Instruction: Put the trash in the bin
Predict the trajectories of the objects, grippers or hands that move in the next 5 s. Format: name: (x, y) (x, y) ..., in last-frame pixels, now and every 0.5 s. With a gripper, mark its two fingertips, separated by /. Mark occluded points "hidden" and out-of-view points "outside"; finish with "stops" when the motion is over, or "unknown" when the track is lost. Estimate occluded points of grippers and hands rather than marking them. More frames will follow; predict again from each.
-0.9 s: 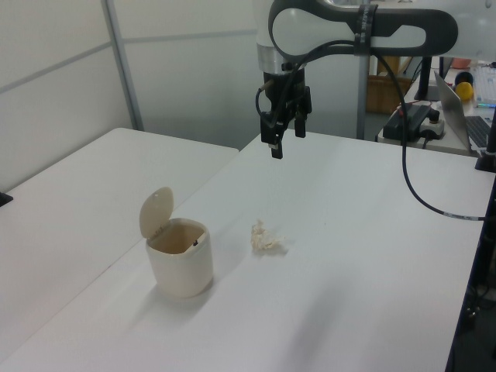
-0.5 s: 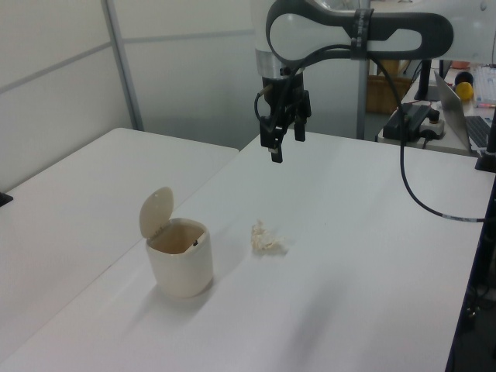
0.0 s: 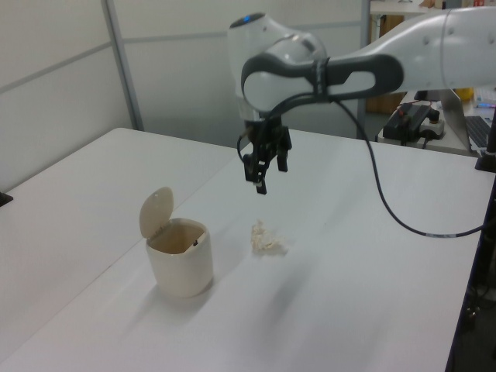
crumpled white paper: (266, 239) (266, 239) (264, 239) (260, 234) (245, 216) (210, 205) hidden (184, 256) stops
gripper: (283, 171)/(263, 191) (277, 207)/(261, 229) (267, 227)/(256, 243) (258, 240)/(254, 245) (245, 219)/(244, 219) (208, 210)/(208, 211) (176, 221)/(172, 225) (196, 210)/(181, 226) (264, 176)/(245, 197) (296, 147)/(277, 170) (300, 144)/(280, 165)

